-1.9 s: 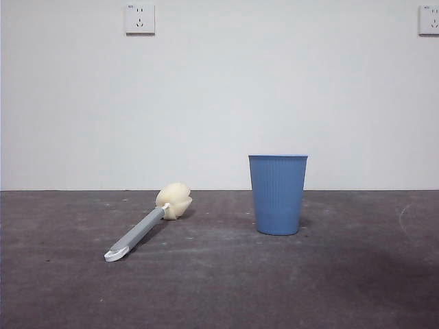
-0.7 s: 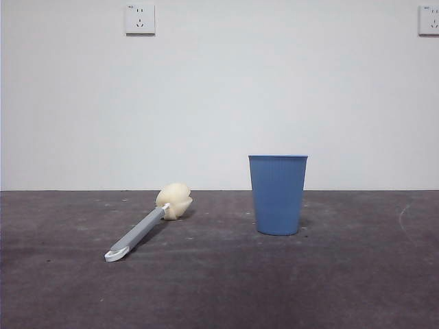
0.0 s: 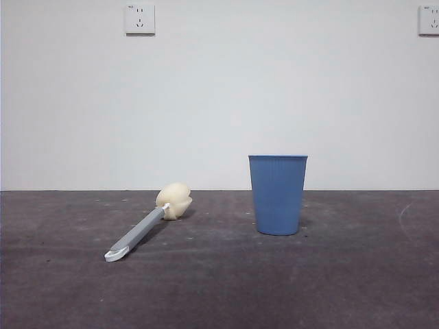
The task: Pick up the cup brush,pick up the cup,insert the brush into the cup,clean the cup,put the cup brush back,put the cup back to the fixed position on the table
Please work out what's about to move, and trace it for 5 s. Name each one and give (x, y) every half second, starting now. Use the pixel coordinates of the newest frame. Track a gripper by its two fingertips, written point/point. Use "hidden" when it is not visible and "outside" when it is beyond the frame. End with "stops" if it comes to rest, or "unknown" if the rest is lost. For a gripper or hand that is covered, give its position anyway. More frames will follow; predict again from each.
sponge cup brush with grey handle: (152, 220) (152, 220) (152, 220) (152, 220) (152, 220) (152, 220) (155, 219) (155, 217) (142, 169) (111, 35) (92, 29)
left gripper: outside outside (39, 154)/(106, 125) (75, 198)/(143, 190) (92, 229)/(161, 231) (94, 245)/(163, 252) (123, 246)/(140, 250) (115, 242)/(133, 247) (97, 187)/(112, 193) (52, 52)/(64, 55) (14, 46)/(27, 46)
right gripper: outside outside outside outside outside outside outside outside outside (324, 86)/(372, 131) (278, 185)/(328, 204)

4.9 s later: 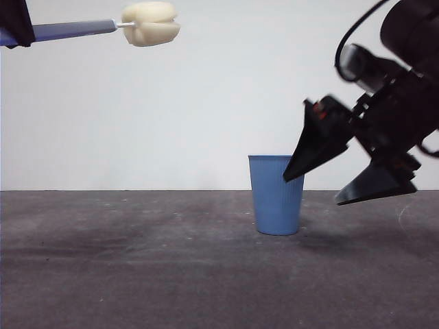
sponge cup brush with grey handle: (93, 28) (91, 31) (91, 32) (91, 34) (92, 38) (115, 79) (150, 100) (188, 118) (201, 124) (135, 118) (173, 115)
blue ribbed cup: (278, 193) (278, 193) (281, 190) (289, 175) (300, 151) (340, 140) (328, 117) (309, 117) (290, 122) (288, 127) (288, 129)
left gripper: (15, 46)/(27, 45) (10, 48)/(23, 47) (8, 49)/(22, 48) (5, 50)/(18, 50) (0, 52)/(9, 53) (0, 89)/(4, 91) (42, 112)/(48, 115) (84, 130)/(90, 134) (94, 130)/(99, 134) (1, 106)/(1, 110) (58, 109)/(64, 112)
right gripper: (285, 179)/(336, 202) (250, 207)/(299, 216) (255, 214)/(293, 220) (269, 203)/(299, 204) (285, 186)/(316, 183) (360, 181)/(375, 169) (367, 149)/(352, 131) (352, 147)/(332, 128) (339, 149)/(319, 126) (334, 151)/(318, 129) (335, 152)/(318, 130)

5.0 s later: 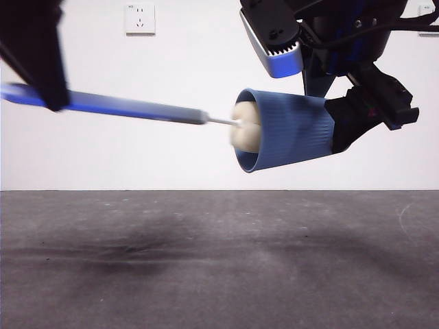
sponge cup brush with grey handle: (171, 114) (200, 137) (149, 133) (93, 106) (84, 93) (109, 157) (127, 211) (132, 225) stops
blue ribbed cup: (288, 129) (288, 130) (289, 135) (289, 136) (291, 74) (301, 19) (307, 10) (304, 8) (296, 59) (288, 139) (288, 170)
left gripper: (55, 106)/(61, 110) (97, 151)/(103, 155) (30, 137)/(34, 141) (0, 97)/(0, 101) (20, 107)/(27, 111) (62, 184)/(76, 187) (88, 238)/(104, 239) (89, 254)/(131, 245) (75, 195)/(135, 172) (60, 106)/(114, 74) (50, 104)/(104, 71)
right gripper: (335, 152)/(318, 130) (335, 154)/(319, 131) (335, 159)/(321, 136) (333, 160)/(325, 139) (301, 99)/(337, 91) (286, 32)/(347, 41) (288, 17)/(351, 32) (283, 13)/(345, 29) (274, 75)/(325, 84) (268, 174)/(305, 172) (268, 202)/(304, 202)

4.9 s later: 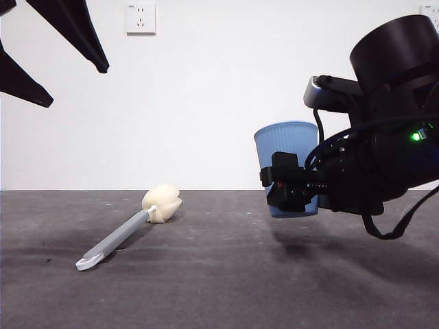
blue ribbed cup: (289, 169) (283, 177) (291, 188) (295, 196) stops
left gripper: (50, 104)/(104, 71) (50, 104)/(104, 71) (50, 104)/(104, 71) (50, 104)/(104, 71) (50, 104)/(104, 72) (43, 119)/(95, 75) (39, 112)/(51, 104) (51, 104)/(58, 99) outside outside outside
right gripper: (268, 201)/(305, 201) (266, 207)/(300, 206) (272, 218)/(305, 216) (274, 227)/(311, 223) (282, 241)/(342, 237) (369, 115)/(433, 130) outside outside outside outside outside

